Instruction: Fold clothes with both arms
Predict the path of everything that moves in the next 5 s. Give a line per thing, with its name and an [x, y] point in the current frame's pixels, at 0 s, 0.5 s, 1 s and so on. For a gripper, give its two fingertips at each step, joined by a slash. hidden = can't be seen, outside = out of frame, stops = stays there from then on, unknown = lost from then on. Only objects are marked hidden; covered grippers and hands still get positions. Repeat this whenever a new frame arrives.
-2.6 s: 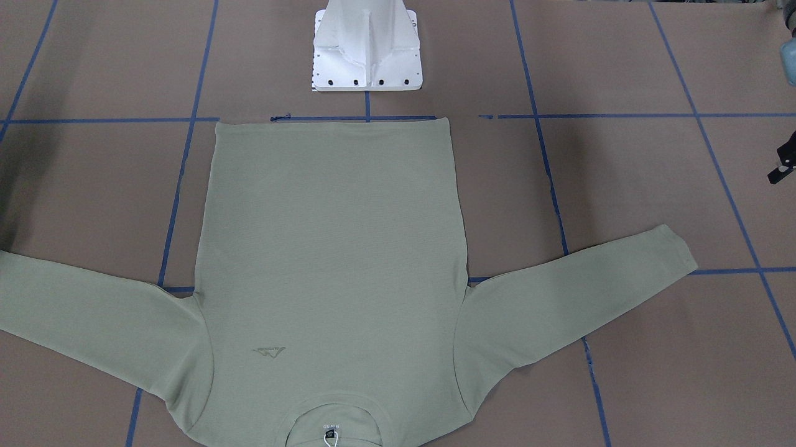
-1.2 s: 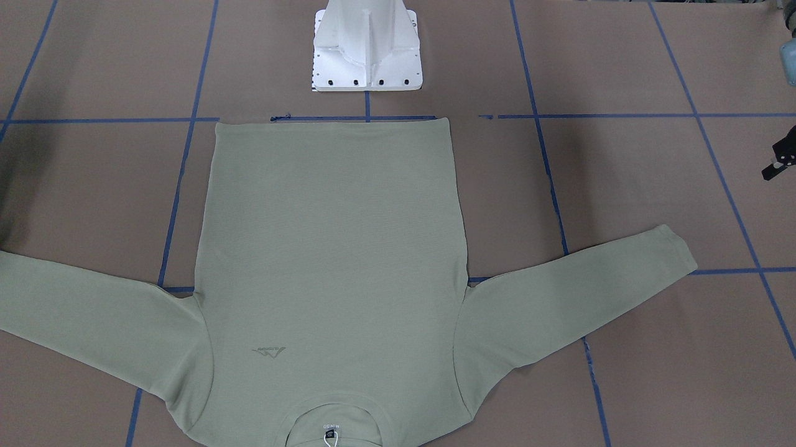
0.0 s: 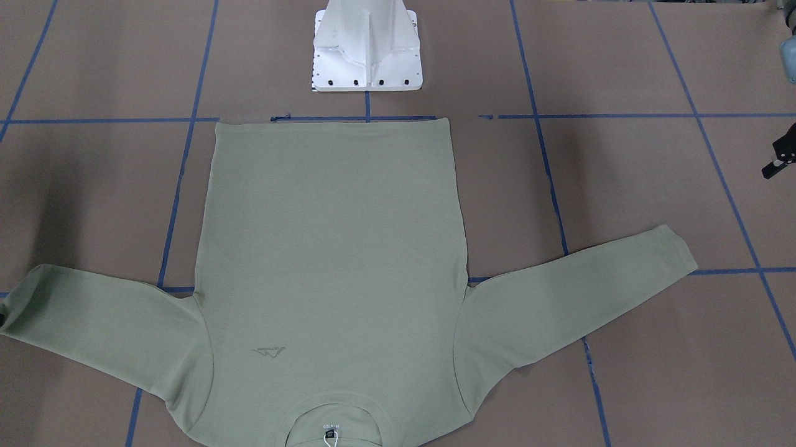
green long-sleeved shirt: [338, 298] [339, 298] [341, 298] [348, 298] [357, 298] [365, 297] stops
robot's left gripper: outside/[766, 177] outside/[766, 175] outside/[766, 173] outside/[766, 173] outside/[767, 173] outside/[767, 173] outside/[766, 174] [794, 206]/[746, 196] [730, 216]/[688, 215] [705, 227]/[667, 235] [703, 239]/[666, 247]
robot's right gripper: outside [120, 350]/[119, 350] [263, 341]/[261, 342] [376, 295]/[375, 296] [406, 276]/[404, 277] [437, 261]/[435, 262] [472, 238]/[440, 254] [449, 237]/[402, 251] [322, 243]/[269, 247] [221, 246]/[160, 253] [207, 242]/[145, 250]

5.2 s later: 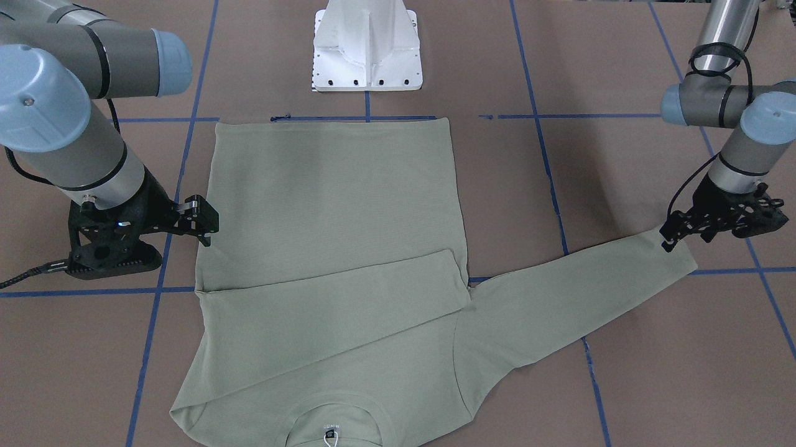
green long-sleeved shirt: [371, 296] [371, 296] [371, 296] [370, 296] [368, 296] [363, 295] [349, 293] [339, 291] [335, 289] stops
robot's left gripper: [703, 242]/[666, 250] [698, 244]/[661, 252] [693, 244]/[658, 252] [677, 249]/[664, 251] [659, 246]/[659, 247] [608, 270]/[608, 270] [507, 294]/[506, 295] [335, 270]/[334, 270] [270, 260]/[269, 260] [222, 244]/[219, 244] [260, 235]/[211, 230]
robot's right gripper: [206, 242]/[144, 251] [205, 243]/[143, 251] [204, 243]/[142, 251] [205, 242]/[142, 251] [195, 245]/[133, 253] [144, 235]/[81, 244] [98, 229]/[37, 237] [84, 225]/[25, 232] stops

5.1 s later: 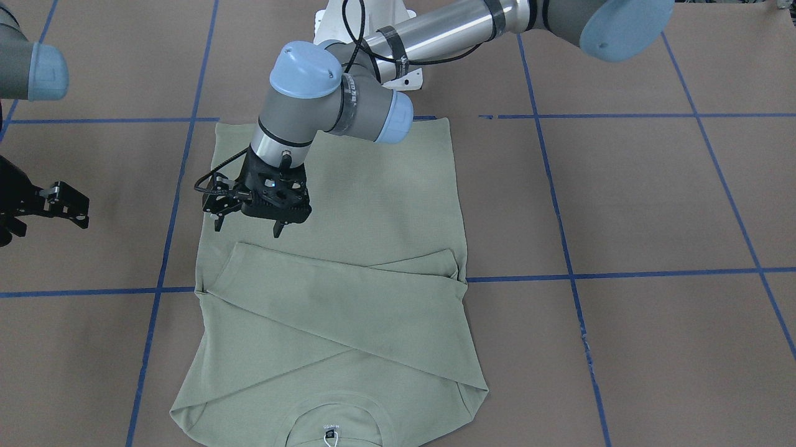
robot's left gripper: [274, 234]/[222, 227] [377, 222]/[328, 211] [461, 201]/[414, 192] [495, 154]/[451, 145] [480, 141]/[437, 132] [475, 139]/[432, 130] stops
robot's right gripper: [85, 224]/[27, 232] [99, 217]/[43, 223] [159, 187]/[110, 190] [226, 145]/[183, 146] [252, 129]/[212, 128] [243, 135]/[203, 132] [242, 130]/[203, 128] [240, 131]/[206, 129] [235, 132]/[211, 131] [227, 131]/[224, 131] [232, 127]/[231, 127]

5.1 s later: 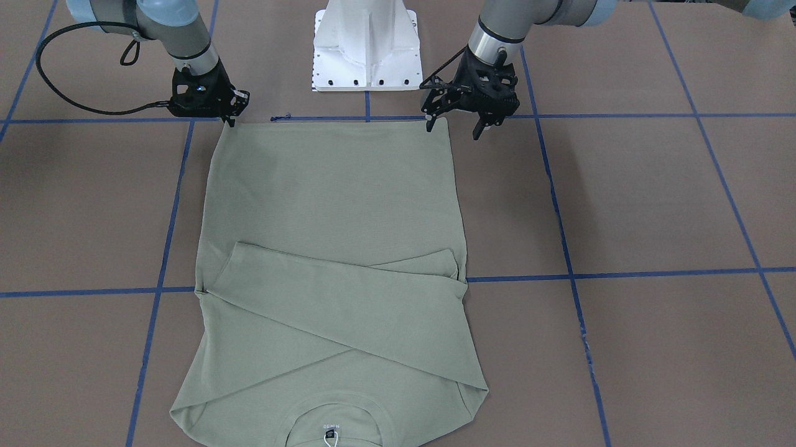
green long-sleeved shirt: [331, 288] [331, 288] [331, 288] [331, 288] [331, 288] [331, 288] [331, 288] [331, 287] [332, 284] [337, 256] [348, 204]
robot's left gripper: [472, 138]/[430, 130] [451, 116]/[414, 116] [453, 122]/[419, 124] [456, 126]/[422, 128] [457, 127]/[426, 130] [459, 126]/[430, 129] [456, 126]/[430, 129] [445, 128]/[440, 129] [439, 117]/[438, 117] [438, 73]/[437, 73] [442, 17]/[440, 17]
robot's right gripper: [233, 125]/[232, 125] [227, 129]/[225, 129] [226, 131]/[225, 131] [225, 132]/[224, 132] [225, 133]/[224, 133] [225, 133]/[224, 133] [224, 133]/[223, 133] [223, 134]/[222, 134] [224, 129]/[222, 129] [231, 96]/[229, 96] [229, 28]/[227, 28]

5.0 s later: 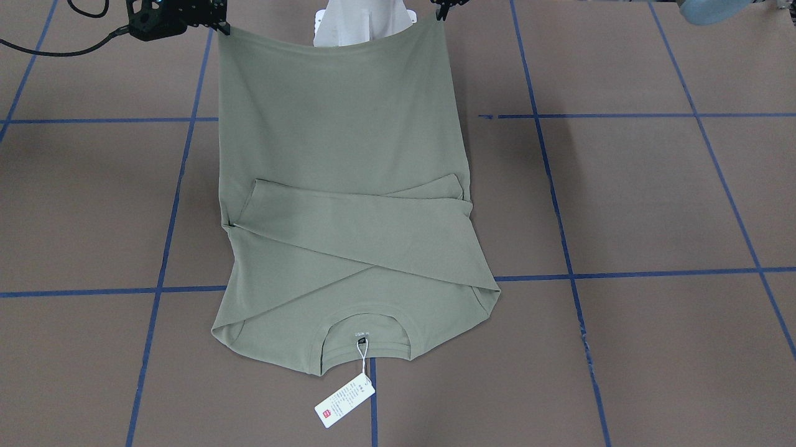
green long-sleeved shirt: [348, 202] [351, 217] [353, 232] [354, 245] [356, 258] [358, 262] stops
robot's left gripper: [441, 19]/[440, 19] [448, 37]/[447, 37] [468, 89]/[467, 89] [470, 138]/[469, 139] [489, 206]/[488, 206] [513, 271]/[512, 271] [514, 290]/[513, 291] [509, 297]/[508, 297] [509, 298]/[508, 298] [505, 298]/[504, 298] [513, 295]/[494, 300]
robot's right gripper: [229, 31]/[228, 31] [233, 46]/[231, 46] [219, 127]/[217, 128] [206, 209]/[204, 210] [219, 259]/[217, 259] [228, 308]/[226, 308] [227, 326]/[225, 326] [221, 330]/[219, 330] [219, 332]/[217, 332] [226, 328]/[225, 328] [237, 324]/[218, 322]

